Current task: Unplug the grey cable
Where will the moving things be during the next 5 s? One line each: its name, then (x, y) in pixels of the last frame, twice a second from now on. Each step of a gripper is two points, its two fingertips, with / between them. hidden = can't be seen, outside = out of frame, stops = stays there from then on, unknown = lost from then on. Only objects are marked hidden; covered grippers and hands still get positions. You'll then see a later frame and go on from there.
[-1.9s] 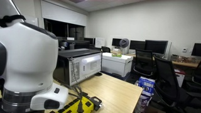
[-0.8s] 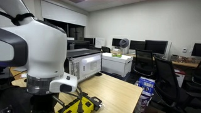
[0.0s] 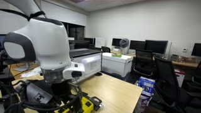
grey cable plug: (80, 107) (80, 107) (80, 107) (80, 107) (80, 106) (76, 103) (72, 104) (74, 103) (73, 101) (72, 98) (72, 95)
yellow power strip: (77, 110) (77, 110) (77, 110) (77, 110) (76, 110) (72, 109) (69, 109) (71, 108) (70, 106) (68, 104) (68, 101)
black robot gripper: (66, 111)/(78, 112) (73, 107)/(85, 112) (77, 106)/(89, 112) (78, 106)/(88, 112) (78, 105)/(83, 109) (75, 104)/(78, 106) (70, 105)/(73, 107) (72, 104)/(75, 106) (71, 102)/(74, 104) (70, 99)/(73, 101) (70, 96)/(73, 99)

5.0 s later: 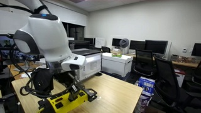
grey cable plug: (72, 95) (75, 95) (74, 84) (71, 96) (74, 101) (74, 92) (74, 90) (73, 89) (73, 88) (72, 97) (72, 106)
yellow power strip: (68, 101) (71, 102) (69, 92) (66, 103) (70, 107) (71, 100) (70, 99) (69, 98) (68, 97) (67, 105) (67, 110)
black robot gripper: (70, 96)/(73, 99) (73, 96)/(76, 98) (72, 85)/(75, 87) (69, 97)/(72, 99) (73, 102)/(76, 104) (73, 92)/(76, 95) (72, 91)/(76, 93) (72, 90)/(75, 92) (71, 89)/(74, 91) (70, 98)/(73, 101) (71, 106)/(74, 109)

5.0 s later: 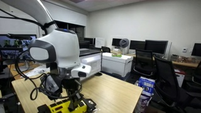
grey cable plug: (72, 106) (75, 103) (78, 84) (72, 97) (69, 108) (70, 104) (70, 95) (71, 97) (71, 100) (75, 101) (77, 100)
yellow power strip: (67, 110) (70, 108) (74, 92) (69, 103) (65, 111) (67, 109) (68, 104) (68, 105) (67, 107) (69, 109) (70, 110)
black robot gripper: (71, 106)/(74, 109) (74, 103)/(77, 105) (76, 85)/(79, 87) (70, 98)/(74, 100) (67, 108)/(70, 111) (68, 105)/(71, 107) (69, 95)/(72, 97) (69, 98)/(73, 100) (69, 101)/(73, 103) (74, 102)/(77, 104) (76, 100)/(79, 103)

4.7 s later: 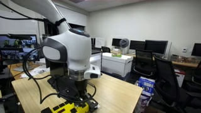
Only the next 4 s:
grey cable plug: (79, 101) (76, 99) (74, 97) (72, 97) (74, 99) (77, 100) stops
black robot gripper: (77, 101)/(80, 104) (75, 100)/(78, 102) (72, 98)/(76, 100) (69, 99)/(72, 100) (61, 97)/(69, 102) (53, 88)/(64, 96) (48, 77)/(61, 84) (51, 69)/(62, 74) (54, 62)/(64, 64)

